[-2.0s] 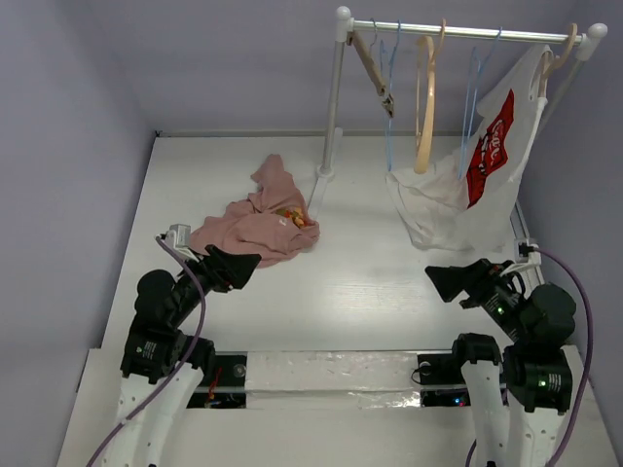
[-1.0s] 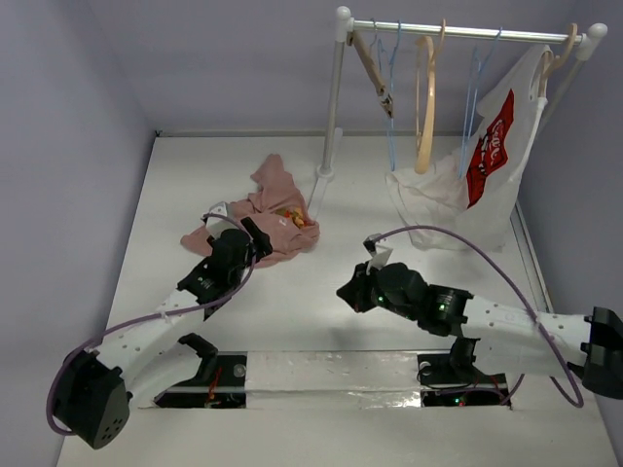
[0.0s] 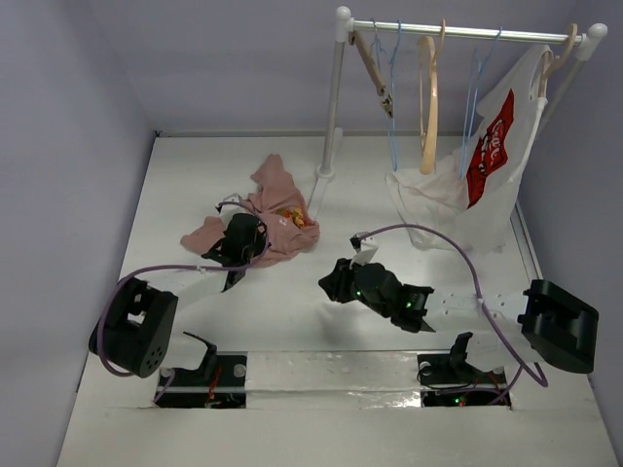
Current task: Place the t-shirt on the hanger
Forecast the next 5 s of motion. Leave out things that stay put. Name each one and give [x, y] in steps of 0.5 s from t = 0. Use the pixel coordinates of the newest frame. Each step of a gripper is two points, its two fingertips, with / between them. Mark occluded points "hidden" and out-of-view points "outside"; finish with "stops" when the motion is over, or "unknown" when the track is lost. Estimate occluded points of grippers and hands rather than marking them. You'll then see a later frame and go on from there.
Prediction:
pink t-shirt: [261, 222] [267, 229] [274, 238] [277, 241] [276, 240] [275, 243] [275, 252] stops
robot's left gripper: [261, 236]/[261, 236] [273, 233]/[273, 233] [284, 283]/[305, 284] [294, 226]/[314, 225] [300, 214]/[300, 214] [253, 226]/[271, 219] [291, 249]/[297, 248] [286, 270]/[305, 272] [281, 262]/[281, 262] [286, 260]/[286, 260] [287, 256]/[287, 256]
robot's right gripper: [320, 278]/[327, 277] [305, 273]/[323, 271] [321, 264]/[339, 263] [324, 286]/[340, 286] [329, 285]/[329, 285] [314, 302]/[314, 302] [342, 305]/[342, 304] [335, 290]/[335, 290] [326, 283]/[329, 282] [300, 266]/[307, 262] [301, 267]/[311, 261]

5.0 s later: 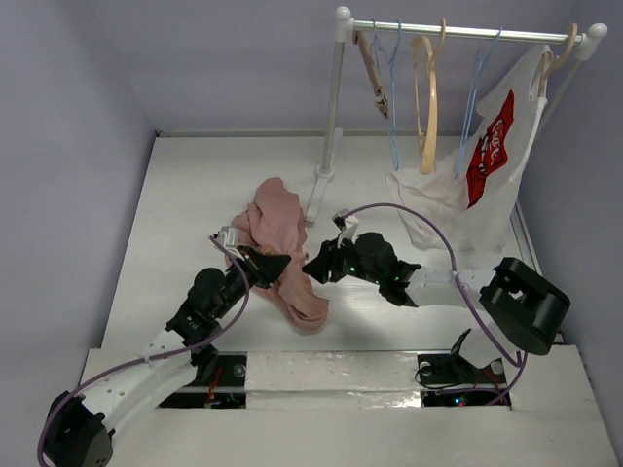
pink t-shirt: [276, 253] [277, 253] [277, 253] [286, 256] [290, 258] [288, 258] stops
robot's left gripper: [287, 256]/[287, 256] [289, 256]/[289, 256] [288, 258]/[288, 258] [286, 254]/[286, 254] [321, 273]/[326, 276] [321, 268]/[333, 274] [328, 261]/[332, 264] [323, 251]/[323, 251] [312, 242]/[312, 242] [322, 241]/[322, 241] [323, 243]/[323, 243]
robot's right gripper: [302, 267]/[311, 262] [295, 270]/[301, 265] [303, 268]/[303, 268] [345, 265]/[345, 265] [351, 268]/[351, 268] [347, 264]/[347, 264] [346, 264]/[346, 264] [351, 257]/[351, 257] [357, 269]/[376, 264] [408, 154]/[408, 154] [483, 88]/[506, 96]

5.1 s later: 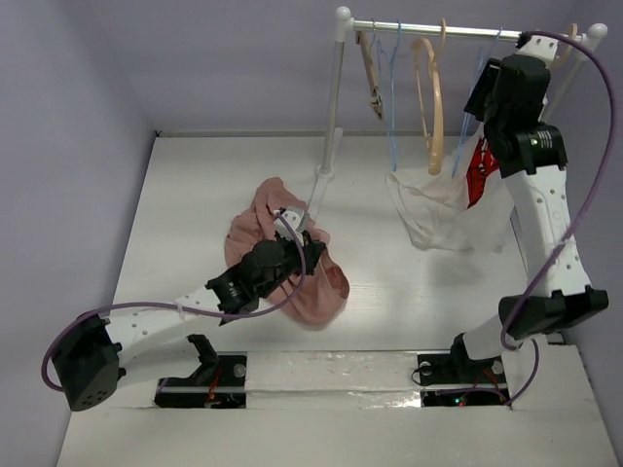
blue wire hanger: [472, 102] [477, 107] [482, 113] [468, 143] [380, 271] [363, 282] [360, 279] [364, 278] [362, 279] [359, 278] [361, 269]
robot's left gripper: [323, 243]/[323, 243] [324, 243]/[324, 243] [324, 244]/[324, 244] [325, 243]/[325, 243] [315, 236]/[315, 236] [298, 220]/[298, 220] [301, 217]/[301, 217] [301, 215]/[301, 215] [297, 208]/[297, 208] [299, 209]/[299, 209] [293, 208]/[293, 208]
robot's right gripper: [481, 91]/[503, 98] [475, 102]/[482, 104] [482, 97]/[482, 97] [477, 144]/[477, 144] [385, 270]/[385, 270] [375, 280]/[375, 280] [369, 282]/[369, 282] [372, 286]/[372, 286] [371, 288]/[371, 288] [367, 284]/[367, 284] [371, 276]/[371, 276]

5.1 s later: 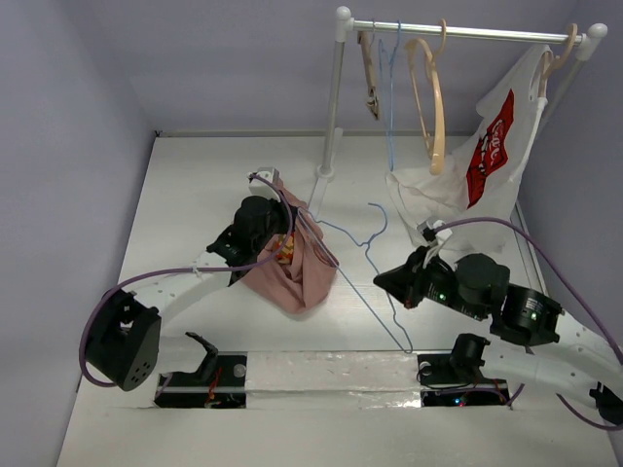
pink t-shirt: [287, 254] [287, 254] [287, 254] [282, 246] [271, 220] [275, 203] [291, 205] [298, 213] [300, 218] [298, 222] [292, 230]
blue wire hanger: [361, 268] [355, 272] [345, 274] [321, 254] [286, 209] [295, 187] [324, 189] [330, 196] [322, 200] [307, 201] [300, 204]
robot's left gripper: [294, 209]/[294, 209] [296, 209]/[296, 209] [301, 210]/[301, 210] [285, 207]/[285, 207] [293, 206]/[293, 206] [253, 201]/[271, 200] [233, 189]/[257, 182] [282, 165]/[291, 166] [280, 188]/[280, 188] [304, 249]/[304, 249] [262, 198]/[280, 195]
robot's right gripper: [374, 275]/[374, 275] [367, 277]/[367, 277] [352, 279]/[352, 279] [326, 257]/[326, 257] [290, 222]/[290, 222] [300, 186]/[300, 186] [340, 205]/[340, 205] [347, 216]/[347, 216] [338, 217]/[338, 217] [312, 201]/[312, 201] [317, 209]/[317, 209]

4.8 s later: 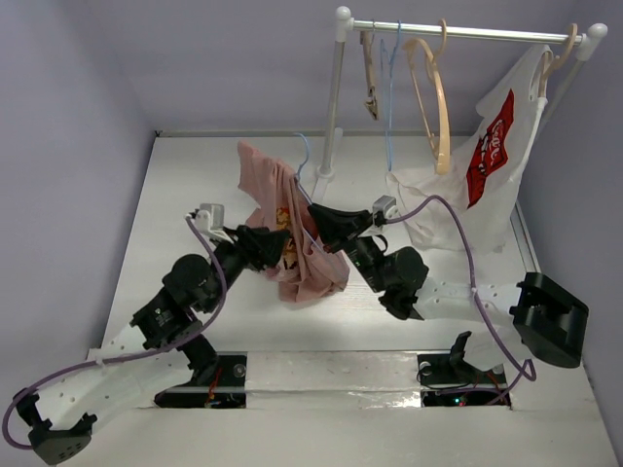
pink t-shirt: [292, 227] [292, 232] [292, 232] [292, 233] [289, 233] [285, 232] [282, 229] [280, 227] [279, 231] [278, 235] [282, 245]
blue wire hanger: [296, 201] [302, 206] [302, 207] [301, 209] [289, 209] [282, 209] [278, 205] [275, 197] [273, 205] [271, 213] [272, 229]
robot's left gripper: [271, 228]/[288, 230] [265, 179]/[282, 169] [289, 180]/[300, 173] [289, 182]/[289, 182] [279, 188]/[279, 188] [270, 187]/[270, 186] [269, 189]/[269, 189] [263, 176]/[263, 176] [257, 167]/[258, 167] [261, 183]/[261, 183] [266, 220]/[266, 220]
robot's right gripper: [311, 204]/[311, 204] [320, 210]/[320, 210] [316, 213]/[316, 213] [305, 219]/[305, 219] [310, 228]/[322, 219] [318, 253]/[328, 247] [313, 266]/[315, 264] [324, 278]/[324, 278] [330, 289]/[330, 289] [306, 296]/[306, 296] [303, 289]/[312, 282]

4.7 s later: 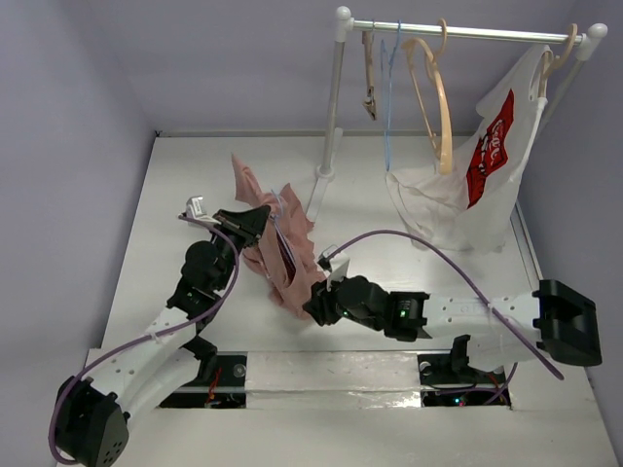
pink t-shirt: [280, 241] [283, 247] [286, 252] [287, 254] [288, 257] [288, 258] [288, 258] [288, 258] [286, 256] [278, 247] [276, 243]
blue wire hanger: [272, 225] [273, 231] [275, 237] [284, 241] [293, 247] [296, 248] [296, 249] [296, 250] [297, 250] [304, 253] [309, 249]
robot's left gripper: [264, 206]/[264, 206] [268, 221]/[268, 221] [267, 224]/[267, 224] [238, 209]/[254, 197] [242, 197]/[255, 187] [248, 185]/[250, 183] [239, 188]/[247, 180] [244, 184]/[248, 181] [239, 182]/[239, 182] [196, 131]/[196, 131] [178, 116]/[178, 116]
robot's right gripper: [303, 302]/[313, 295] [286, 270]/[299, 262] [285, 252]/[285, 252] [301, 255]/[301, 255] [303, 261]/[303, 261] [301, 262]/[301, 262] [302, 263]/[302, 263] [301, 264]/[301, 264] [303, 265]/[303, 265] [316, 266]/[316, 266] [330, 244]/[330, 244]

